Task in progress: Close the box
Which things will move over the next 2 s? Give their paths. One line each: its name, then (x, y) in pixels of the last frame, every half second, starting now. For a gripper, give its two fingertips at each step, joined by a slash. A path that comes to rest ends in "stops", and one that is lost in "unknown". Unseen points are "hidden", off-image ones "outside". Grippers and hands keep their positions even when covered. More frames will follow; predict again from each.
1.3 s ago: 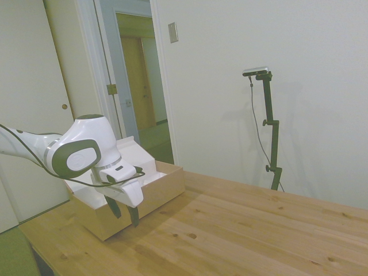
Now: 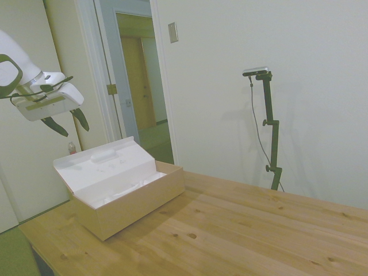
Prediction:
cardboard box with hinged lid: (120, 187) (120, 187) (120, 187) (122, 190) (126, 196)
robot gripper: (67, 136)/(88, 131) (69, 139)/(89, 131) (72, 151)/(90, 142) (87, 159)/(103, 152) (117, 157)/(135, 151)

